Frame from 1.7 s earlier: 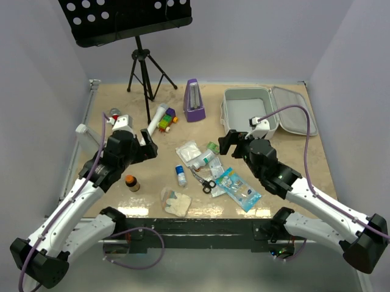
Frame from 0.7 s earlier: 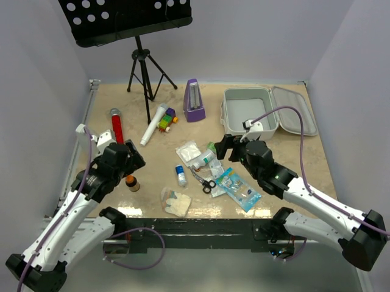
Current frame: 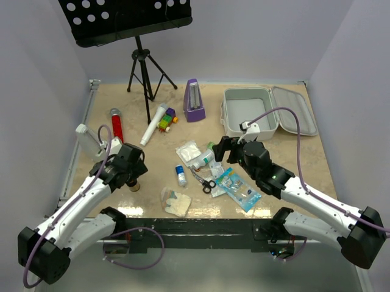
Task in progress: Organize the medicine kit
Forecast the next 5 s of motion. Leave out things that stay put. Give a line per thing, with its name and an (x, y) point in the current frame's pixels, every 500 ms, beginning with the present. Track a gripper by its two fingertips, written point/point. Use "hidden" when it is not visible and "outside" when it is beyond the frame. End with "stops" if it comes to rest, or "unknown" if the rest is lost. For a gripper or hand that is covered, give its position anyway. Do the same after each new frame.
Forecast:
brown medicine bottle with orange cap: (132, 183) (141, 176) (150, 169) (173, 154) (190, 153) (193, 155) (194, 154) (207, 142) (232, 118) (236, 106) (236, 103)
robot's left gripper: (125, 178)/(141, 169) (132, 176)/(137, 173) (142, 168)/(148, 166) (172, 143)/(178, 143) (191, 146)/(196, 149) (193, 145)/(197, 148) (194, 143)/(199, 145) (188, 118)/(199, 122) (146, 123)/(158, 123) (148, 148)/(157, 145) (149, 158)/(158, 155)
robot's right gripper: (214, 146)/(233, 144) (213, 147)/(232, 145) (208, 150)/(226, 146) (190, 168)/(207, 155) (188, 163)/(206, 150) (189, 159)/(202, 151) (189, 158)/(198, 152) (196, 156)/(204, 151) (229, 116)/(235, 119) (235, 96)/(238, 102) (236, 98)/(237, 105)

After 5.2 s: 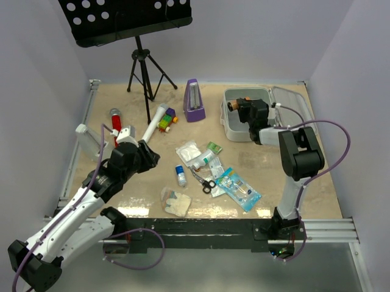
robot's left gripper: (150, 158)/(158, 155) (147, 159)/(155, 155) (147, 161)/(155, 157) (148, 163)/(155, 159) (143, 161)/(151, 157) (150, 170)/(157, 167) (153, 174)/(160, 171) (156, 175)/(162, 172) (156, 177)/(163, 174) (167, 175)/(171, 174) (191, 175)/(193, 175)
robot's right gripper: (238, 100)/(239, 108) (237, 103)/(237, 111) (233, 95)/(237, 109) (234, 86)/(246, 97) (198, 127)/(214, 125) (205, 151)/(224, 148) (192, 162)/(211, 153) (197, 163)/(215, 156) (186, 161)/(203, 155) (202, 130)/(208, 130) (205, 144)/(210, 144)

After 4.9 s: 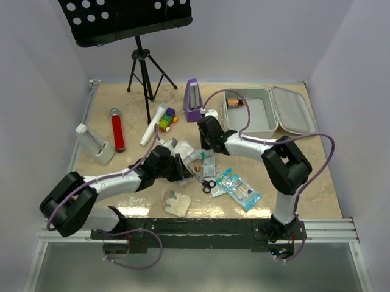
white bottle with green label: (202, 155) hidden (202, 156) hidden hidden hidden (244, 107) (243, 107) (242, 111) (240, 113) (237, 112)
clear bag of wipe sachets: (209, 165) (205, 172) stops
robot's left gripper: (190, 175)/(192, 175) (195, 164)/(198, 164) (185, 152)/(188, 151) (160, 167)/(163, 166) (156, 170)/(160, 169) (156, 170)/(160, 169) (156, 170)/(159, 169) (157, 171)/(160, 170) (157, 174)/(161, 172) (158, 175)/(162, 173) (160, 176)/(163, 175)
robot's right gripper: (204, 143)/(209, 142) (203, 157)/(208, 156) (196, 157)/(214, 151) (198, 151)/(214, 143) (204, 154)/(214, 149) (202, 149)/(212, 145) (233, 105)/(242, 109) (243, 102)/(248, 110) (243, 106)/(246, 115) (239, 108)/(244, 121) (246, 113)/(248, 115)

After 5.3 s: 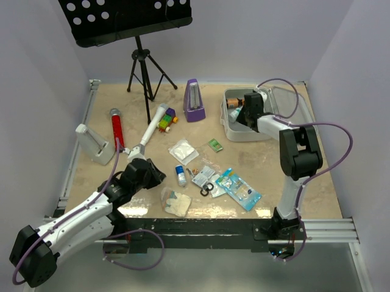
blue and white bandage roll: (181, 175) (181, 175) (181, 175) (181, 175) (181, 175) (181, 175) hidden (243, 107) (243, 112) (240, 117) (238, 117)
robot's left gripper: (161, 176)/(164, 175) (161, 176)/(164, 175) (161, 177)/(164, 175) (157, 176)/(162, 174) (156, 177)/(160, 176) (155, 181)/(159, 179) (155, 180)/(159, 179) (155, 180)/(159, 179) (158, 180)/(162, 178) stops
robot's right gripper: (240, 119)/(240, 119) (233, 116)/(233, 116) (235, 112)/(235, 112) (218, 110)/(228, 111) (207, 144)/(219, 142) (178, 173)/(191, 166) (180, 176)/(187, 173) (220, 120)/(226, 122) (242, 119)/(245, 123) (235, 112)/(240, 120) (239, 112)/(245, 117)

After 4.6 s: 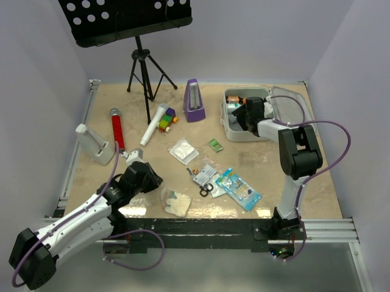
robot's right gripper: (234, 113)/(240, 122) (244, 114)/(247, 116) (239, 120)/(240, 120) (236, 116)/(236, 116) (252, 108)/(253, 108) (254, 118)/(254, 118) (246, 117)/(247, 117) (245, 93)/(255, 98) (187, 140)/(197, 138) (181, 147)/(188, 144) (185, 148)/(187, 147)

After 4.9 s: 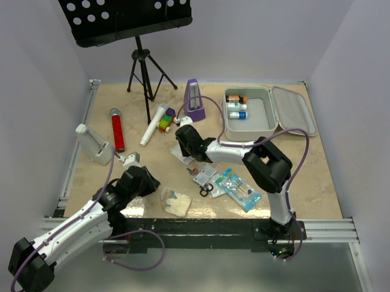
white gauze packet: (184, 151) (214, 126) (239, 111) (240, 123) stops
robot's right gripper: (185, 148)/(187, 147) (192, 134)/(193, 134) (246, 105)/(246, 105) (245, 123)/(245, 123) (245, 122)/(245, 122) (243, 123)/(243, 123) (237, 121)/(243, 123) (234, 122)/(244, 124) (209, 140)/(222, 139) (208, 146)/(222, 144) (211, 143)/(218, 142)

